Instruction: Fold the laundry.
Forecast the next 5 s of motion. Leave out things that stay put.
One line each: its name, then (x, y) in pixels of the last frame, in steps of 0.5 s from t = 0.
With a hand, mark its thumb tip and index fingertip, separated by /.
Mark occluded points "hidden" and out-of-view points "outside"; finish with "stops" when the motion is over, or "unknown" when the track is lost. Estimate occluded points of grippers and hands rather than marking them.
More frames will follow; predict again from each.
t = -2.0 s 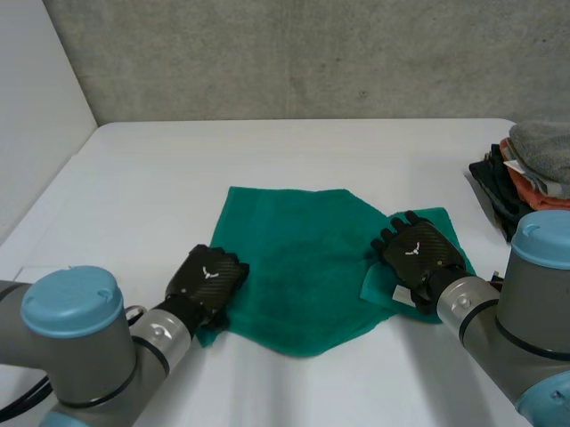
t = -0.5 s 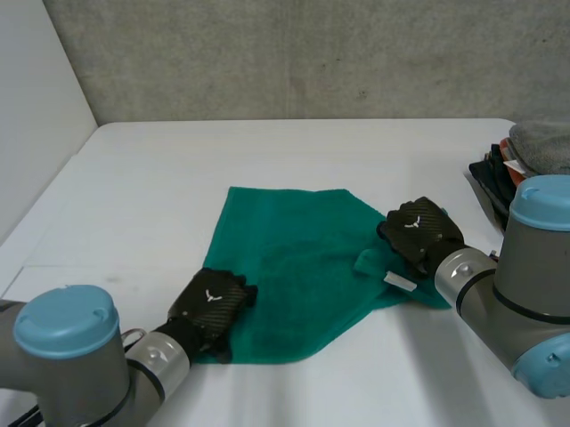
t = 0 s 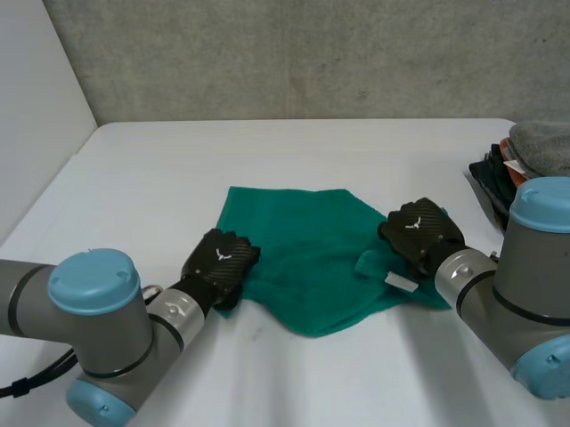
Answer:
green towel: (321, 258) (311, 241) (307, 230) (294, 219) (277, 195) (293, 158) (323, 190) (324, 227) (307, 236) (295, 244) (302, 250)
left robot hand: (231, 302)/(256, 258) (184, 239)/(203, 200) (183, 191)/(200, 157) (198, 148)/(213, 116) (199, 94)/(214, 60) (173, 43)/(187, 16) (130, 128)/(142, 107) (112, 215)/(124, 195) (111, 246)/(123, 224) (115, 267)/(129, 240) (140, 243)/(159, 197)
right robot hand: (410, 269)/(382, 234) (469, 204)/(462, 151) (458, 225)/(433, 160) (443, 222)/(410, 164) (424, 214)/(401, 174) (462, 139)/(445, 114) (517, 130)/(490, 110) (513, 192)/(481, 172) (486, 243)/(457, 222) (462, 275)/(437, 252) (448, 230)/(428, 201)

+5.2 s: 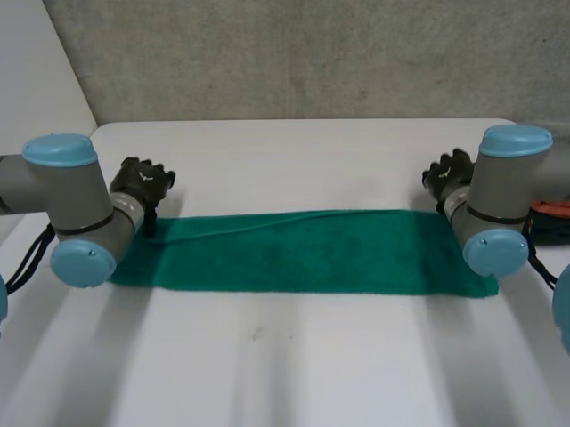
green towel: (305, 253) (303, 252) (323, 260) (344, 269) (310, 267) (296, 269) (288, 272) (285, 271) (282, 268) (298, 257) (387, 215)
left robot hand: (150, 234)/(171, 180) (162, 225)/(190, 157) (145, 227)/(171, 155) (127, 229)/(153, 154) (174, 237)/(208, 159) (219, 250)/(247, 171) (263, 264)/(282, 184) (275, 259)/(308, 174) (280, 248)/(332, 158) (286, 238)/(354, 142) (296, 228)/(367, 124)
right robot hand: (443, 212)/(425, 181) (473, 265)/(439, 201) (452, 237)/(419, 181) (432, 209)/(398, 160) (386, 299)/(352, 238) (353, 304)/(320, 238) (324, 288)/(292, 219) (309, 291)/(280, 228) (298, 298)/(271, 244) (289, 304)/(264, 257) outside

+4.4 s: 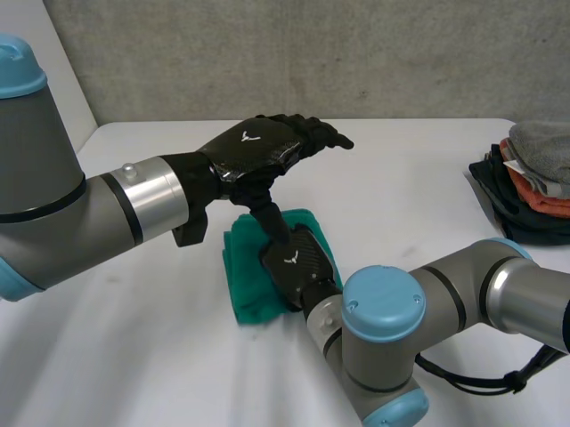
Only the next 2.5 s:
green towel: (280, 265) (369, 224) (458, 182) (548, 141) stops
left robot hand: (284, 240)/(351, 146) (294, 230)/(364, 128) (304, 220)/(377, 110) (313, 210)/(390, 92) (143, 185)/(181, 83) (41, 170)/(56, 78)
right robot hand: (289, 304)/(264, 257) outside outside outside outside (420, 184)/(390, 95)

